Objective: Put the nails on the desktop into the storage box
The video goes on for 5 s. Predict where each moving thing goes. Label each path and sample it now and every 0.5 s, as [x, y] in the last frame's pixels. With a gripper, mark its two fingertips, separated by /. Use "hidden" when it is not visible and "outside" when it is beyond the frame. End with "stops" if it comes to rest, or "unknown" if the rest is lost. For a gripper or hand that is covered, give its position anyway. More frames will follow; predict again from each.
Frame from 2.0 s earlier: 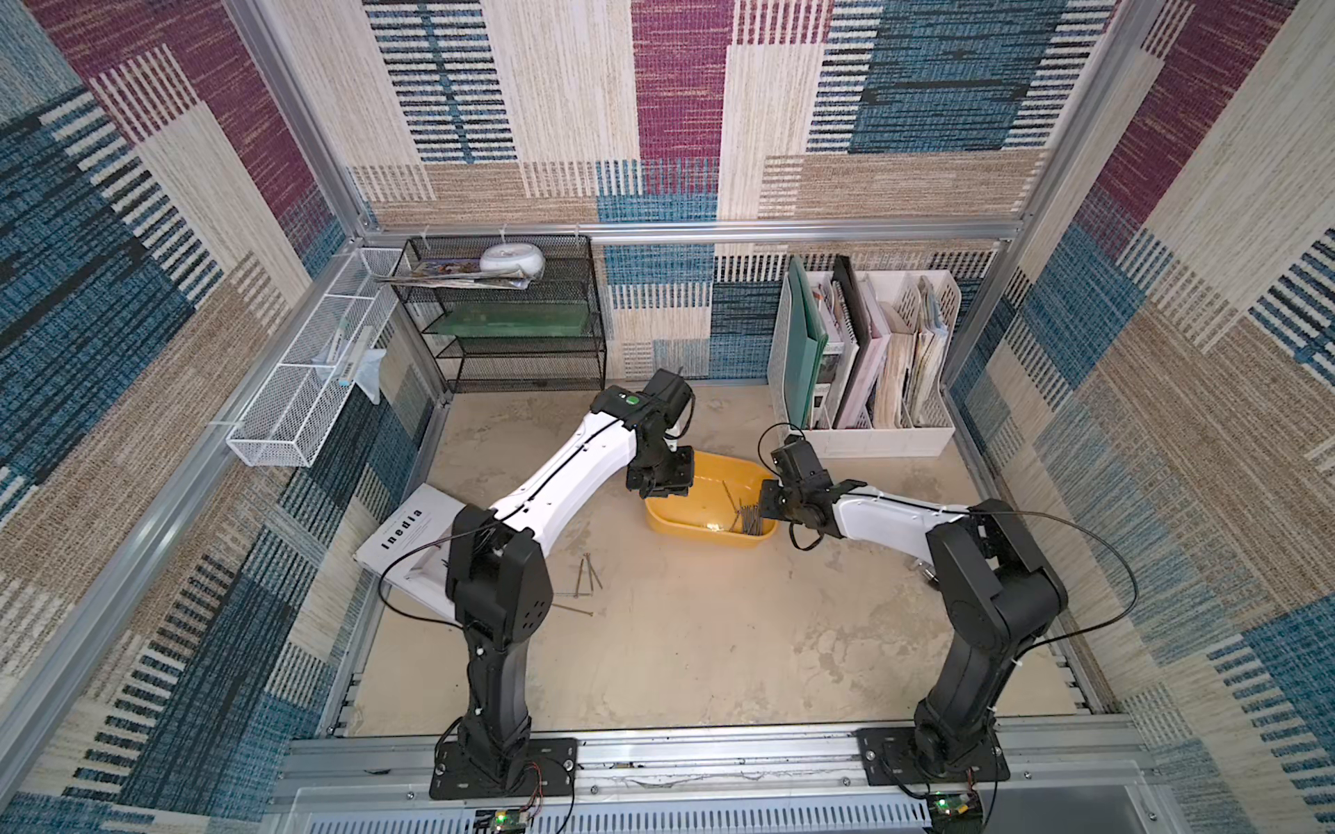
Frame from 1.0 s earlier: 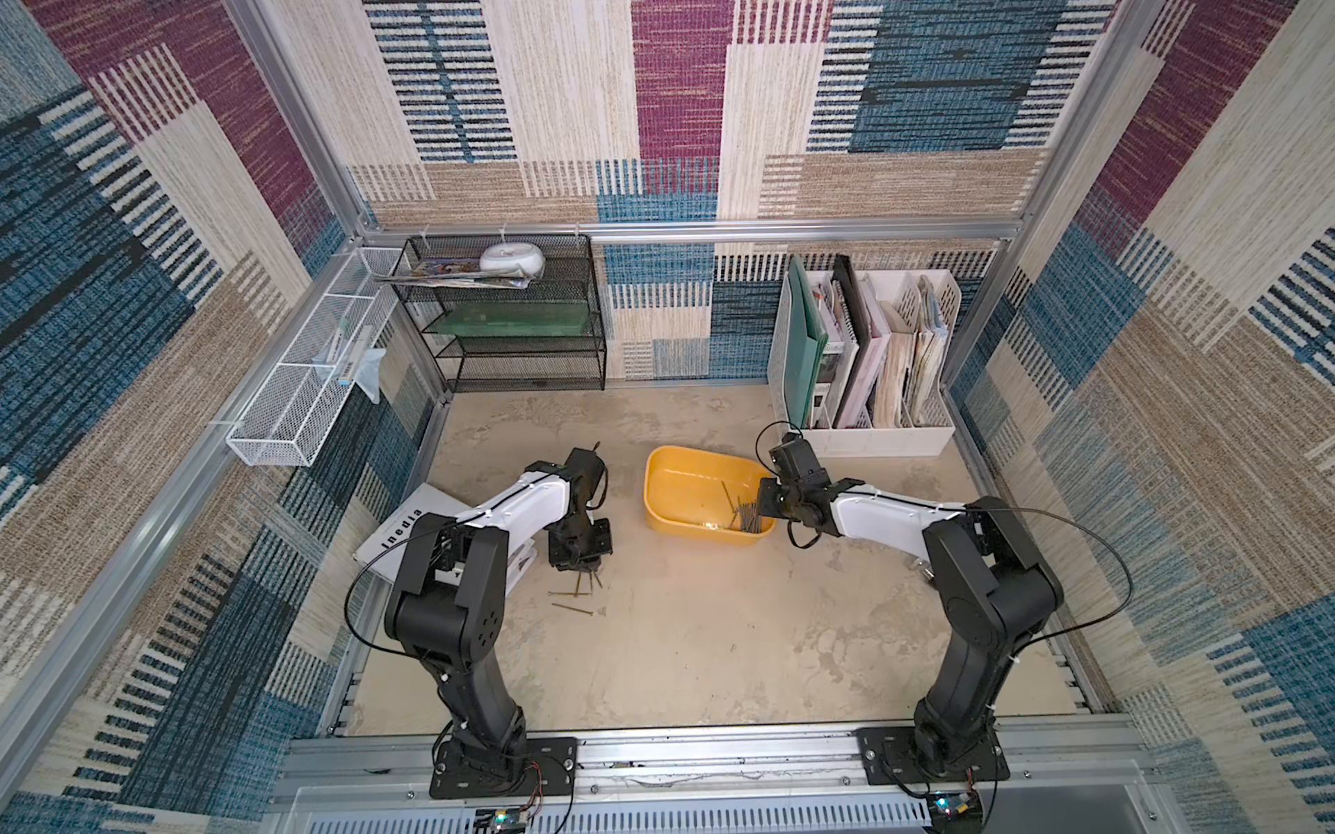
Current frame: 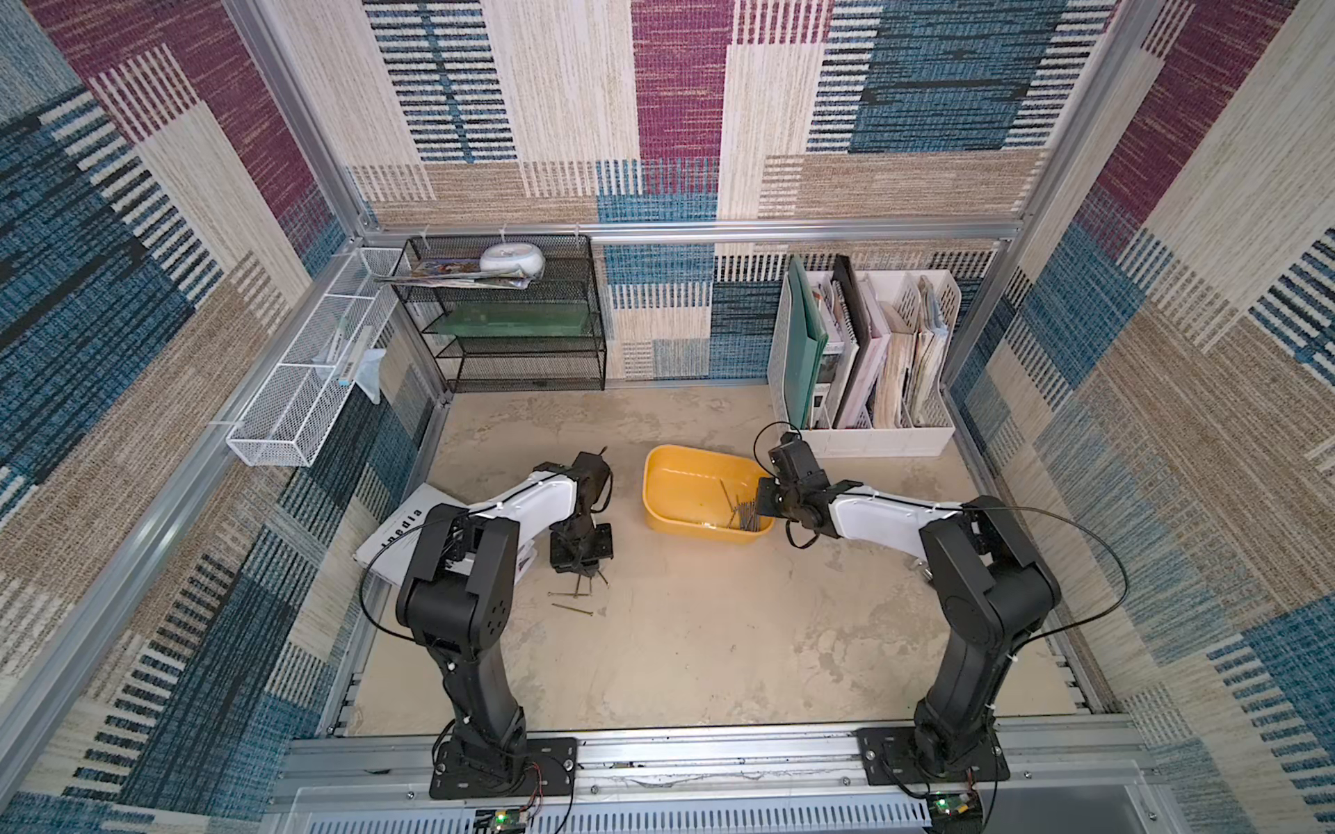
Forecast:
yellow storage box: [709, 492] [709, 492] [708, 494] [707, 496] [707, 494] [707, 492] [708, 493] [716, 505] [734, 529] stops
steel nail: [726, 494] [726, 494] [726, 495] [726, 496] [726, 495] [726, 494] [726, 495] [733, 506] [755, 529] stops
steel nail: [588, 573] [588, 559] hidden [694, 508] [712, 510] [730, 513] [731, 514] [740, 526] [763, 552] stops
robot's left gripper: [592, 577]/[594, 577] [604, 537]/[605, 537] [682, 471]/[684, 471] [688, 503]/[695, 502] [660, 496]/[678, 493] [597, 563]/[614, 559] [597, 573]/[613, 569] [595, 581]/[607, 579] [600, 585]/[602, 584] [618, 562]/[619, 561] [641, 516]/[642, 516]
robot's right gripper: [766, 502]/[769, 502] [765, 501]/[769, 502] [765, 501]/[768, 501] [765, 501]/[768, 501] [765, 500]/[768, 501] [764, 501]/[768, 501] [764, 501]/[768, 502] [773, 508]/[776, 508] [805, 528]/[809, 529] [808, 530]/[812, 531] [796, 522]/[799, 523]

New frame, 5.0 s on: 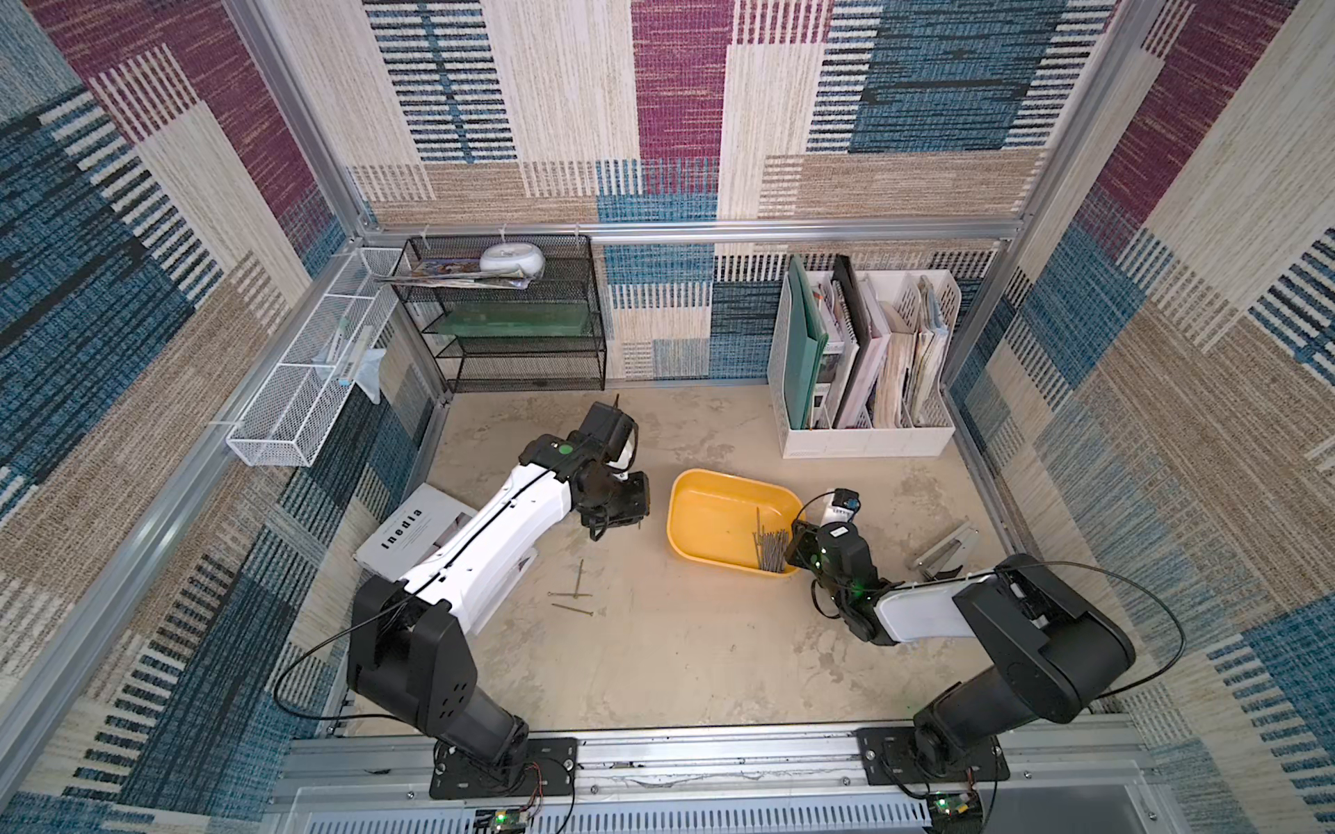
steel nail: hidden hidden [707, 534] [716, 537] [743, 545] stops
steel nail: [578, 578] [578, 578] [578, 578] [578, 578] [578, 578] [578, 578] [578, 576] [578, 571] hidden hidden [724, 545]
robot's left gripper: [641, 516]/[642, 516] [713, 508]/[715, 508] [711, 544]/[712, 544] [694, 528]/[714, 527] [583, 562]/[605, 556] [573, 589]/[588, 586] [583, 591]/[583, 591] [585, 561]/[586, 561] [693, 505]/[695, 505] [704, 545]/[706, 545] [695, 530]/[717, 529]

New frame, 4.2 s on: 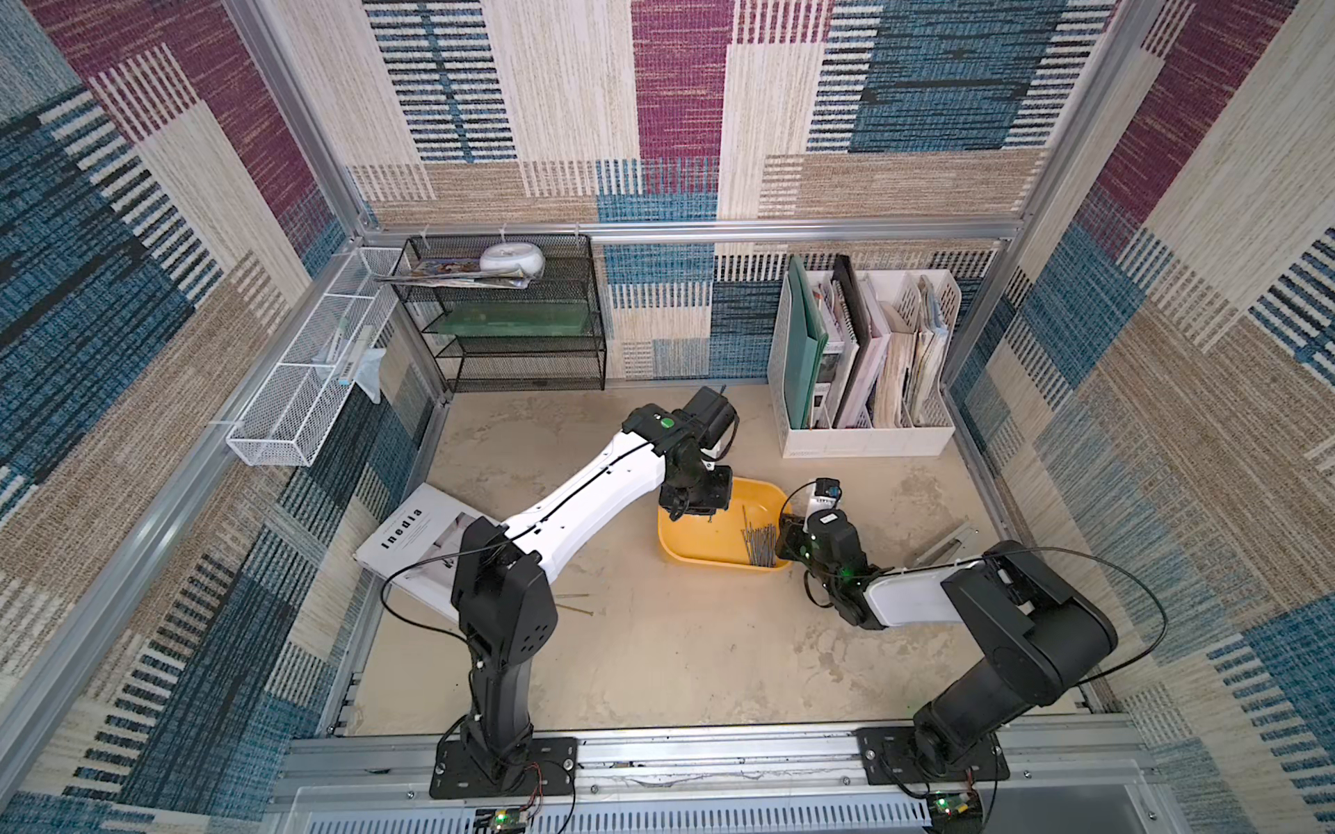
steel nail: [570, 596] [570, 596] [570, 596] hidden hidden hidden hidden [584, 563] hidden hidden [592, 559]
robot's left gripper: [712, 512]/[714, 512] [704, 552]/[706, 552] [661, 530]/[686, 528] [578, 624]/[606, 613] [569, 634]/[595, 618] [563, 630]/[587, 611] [574, 631]/[584, 623] [592, 629]/[593, 628] [596, 581]/[597, 580] [691, 530]/[693, 530] [685, 546]/[700, 547]

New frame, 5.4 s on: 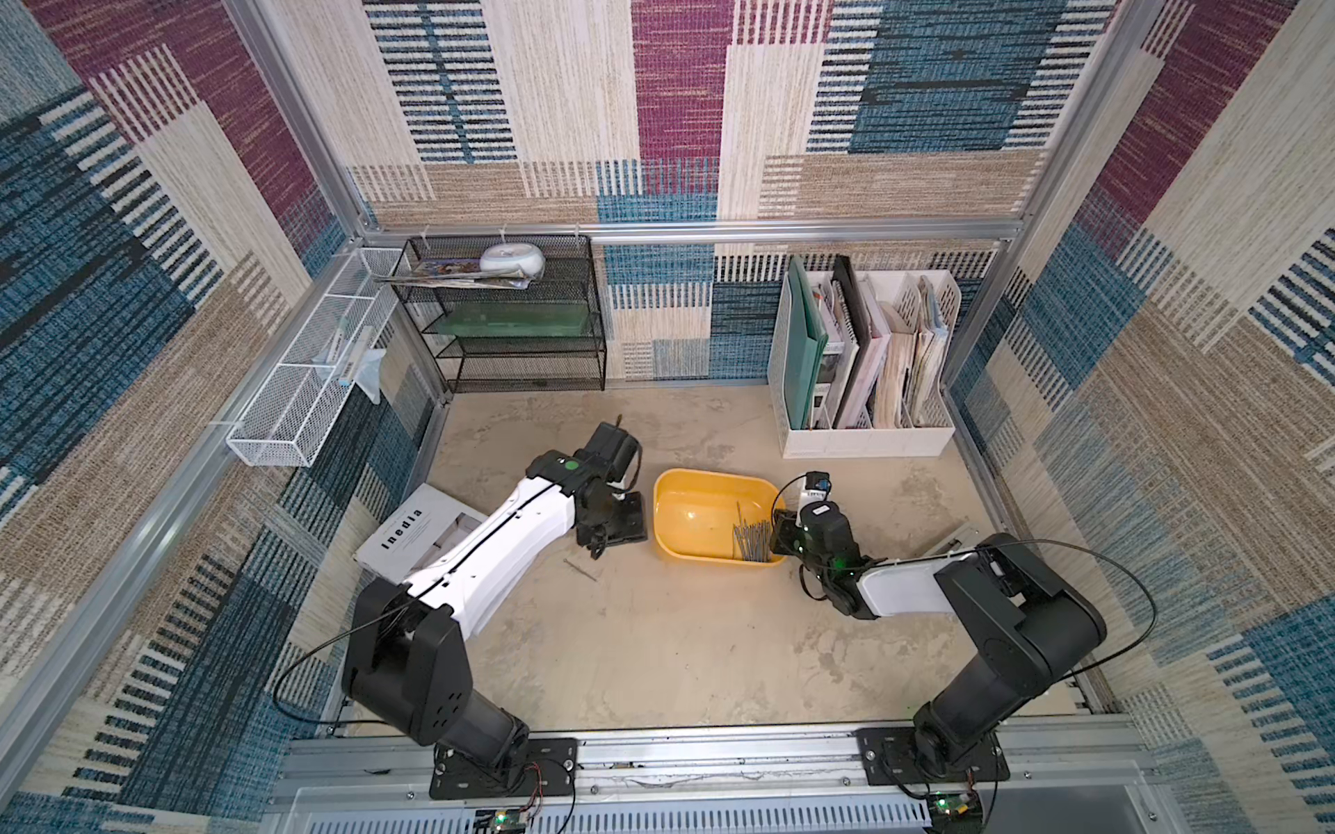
yellow storage box: [718, 517] [718, 517] [718, 517] [718, 517] [718, 517] [717, 517] [715, 517] [750, 506] [763, 502] stops
steel nail: [738, 515] [738, 515] [738, 515] [738, 515] [738, 515] [738, 515] [736, 515] [772, 509] [784, 507] stops
steel nail: [749, 540] [749, 540] [749, 540] [749, 540] [749, 540] [748, 539] [747, 538] [777, 531] [788, 528] stops
steel nail: [743, 540] [743, 540] [743, 540] [743, 540] [743, 540] [743, 539] [743, 538] [773, 531] [784, 528] stops
steel nail: [738, 540] [738, 540] [738, 540] [738, 540] [738, 540] [738, 539] [738, 538] [769, 531] [780, 528] stops
steel nail: [734, 542] [734, 542] [734, 542] [734, 542] [734, 542] [734, 542] [734, 540] [767, 531] [778, 528] stops
steel nail: [580, 569] [578, 578] [571, 604] [580, 631] [613, 648] [641, 644] [659, 632] [658, 634] [659, 632] hidden hidden
robot's left gripper: [618, 540]/[645, 535] [573, 596]/[597, 580] [576, 606]/[597, 589] [569, 593]/[592, 575] [611, 642]/[636, 640] [599, 657]/[622, 656] [622, 615]/[648, 614] [650, 605]/[671, 619] [650, 626]/[669, 642] [649, 627]/[661, 648] [652, 632]/[660, 656]
robot's right gripper: [778, 512]/[781, 513] [777, 512]/[781, 512] [776, 512]/[780, 512] [777, 512]/[780, 513] [776, 512]/[779, 512] [775, 512]/[778, 512] [775, 510]/[779, 510] [821, 504]/[825, 505] stops

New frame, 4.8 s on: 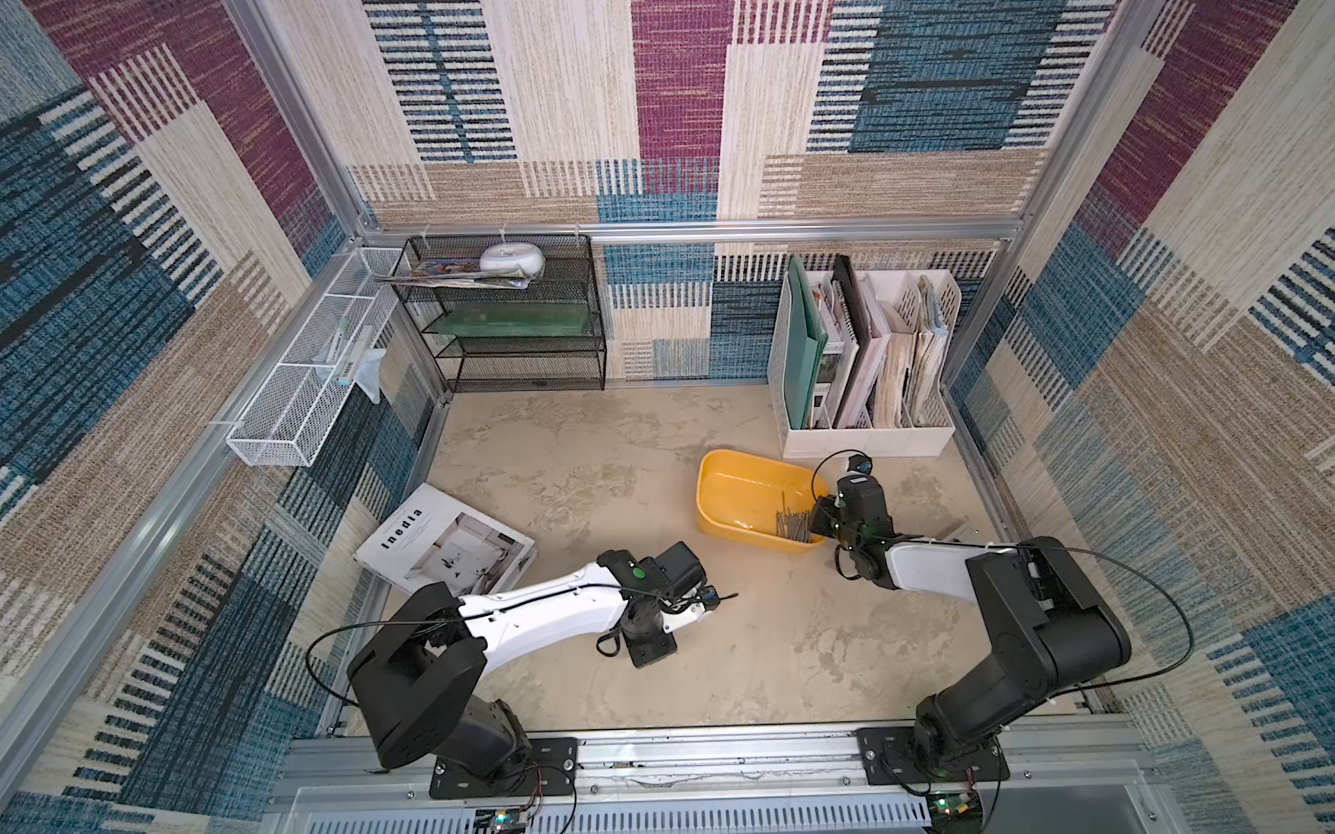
yellow storage box: [765, 500] [764, 499] [763, 498] [763, 498] [762, 500] [759, 504] [757, 507] [754, 508] [738, 514] stops
steel nail: [784, 505] [783, 503] [782, 502] [782, 502] [781, 504] [780, 508] [778, 511] [776, 513] [763, 515] stops
steel nail: [788, 525] [787, 524] [786, 523] [786, 523] [786, 525] [786, 529] [786, 532] [783, 533] [771, 536] stops
steel nail: [784, 525] [783, 524] [782, 523] [782, 523] [782, 525] [782, 529] [782, 532] [779, 532] [767, 535] stops
steel nail: [780, 525] [779, 524] [778, 523] [778, 523] [778, 525] [778, 529] [778, 532] [776, 532] [763, 535] stops
steel nail: [778, 525] [777, 524] [776, 523] [776, 523] [776, 525] [776, 529] [776, 532] [773, 532] [760, 535] stops
steel nail: hidden hidden hidden hidden hidden hidden [730, 524] [765, 530] [762, 535] stops
robot's left gripper: [647, 632]/[657, 656] [657, 625]/[664, 650] [660, 641]/[661, 643] [663, 632]/[663, 634] [711, 552]/[712, 553] [735, 498]/[736, 498] [727, 521]/[731, 520] [707, 482]/[731, 478] [605, 532]/[630, 524] [585, 552]/[609, 542] [560, 548]/[604, 528]
robot's right gripper: [820, 503]/[823, 504] [818, 502]/[822, 503] [817, 502]/[820, 502] [817, 502]/[820, 503] [816, 502]/[820, 503] [817, 508]/[820, 509] [815, 507]/[818, 508] [814, 507]/[817, 508] [796, 506]/[799, 507] [785, 508]/[798, 510] [798, 478]/[829, 483]

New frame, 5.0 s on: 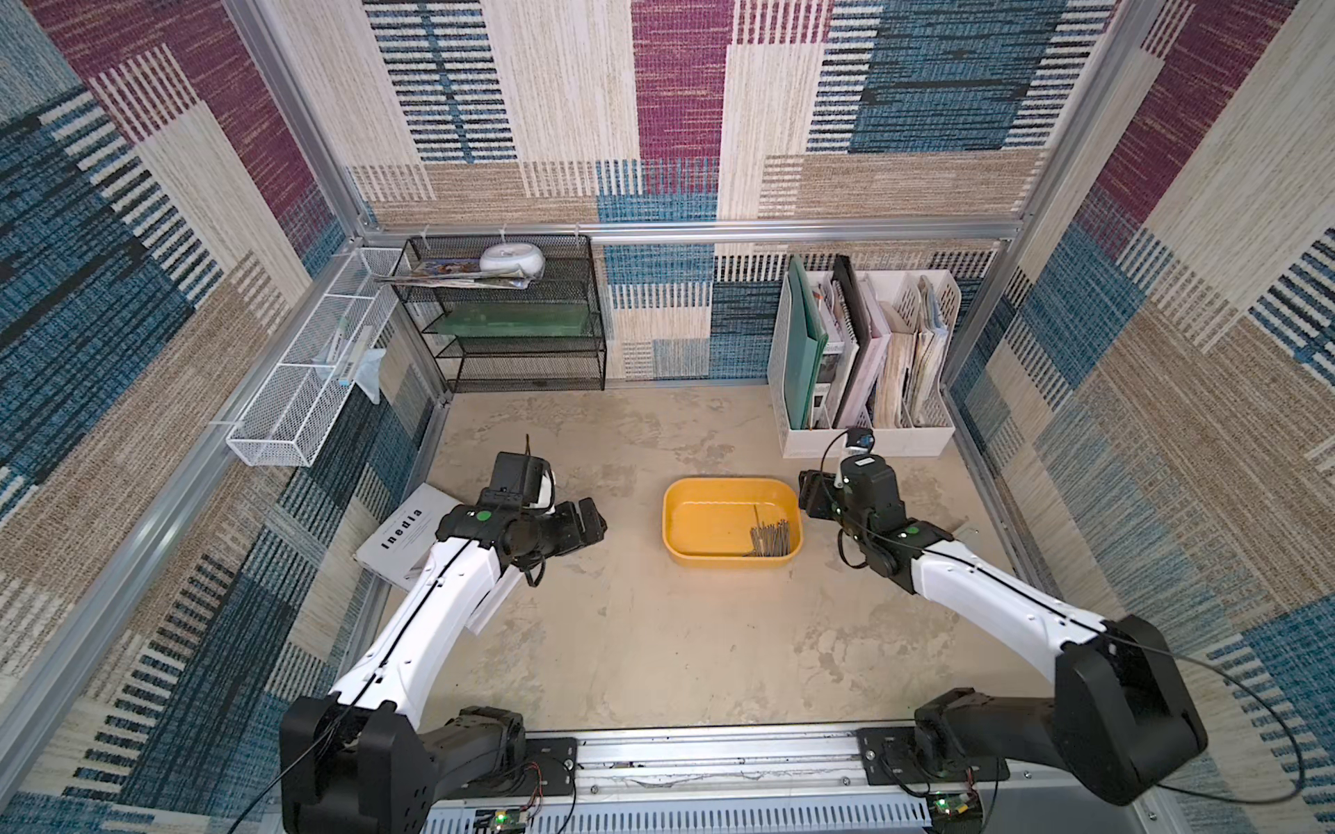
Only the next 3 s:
robot's left gripper: [555, 546]/[603, 526] [484, 521]/[541, 508] [495, 517]/[548, 511] [505, 510]/[557, 506] stops
robot's right gripper: [802, 474]/[837, 479] [898, 474]/[956, 491] [920, 502]/[976, 525] [888, 485]/[942, 495] [878, 489]/[931, 494] stops

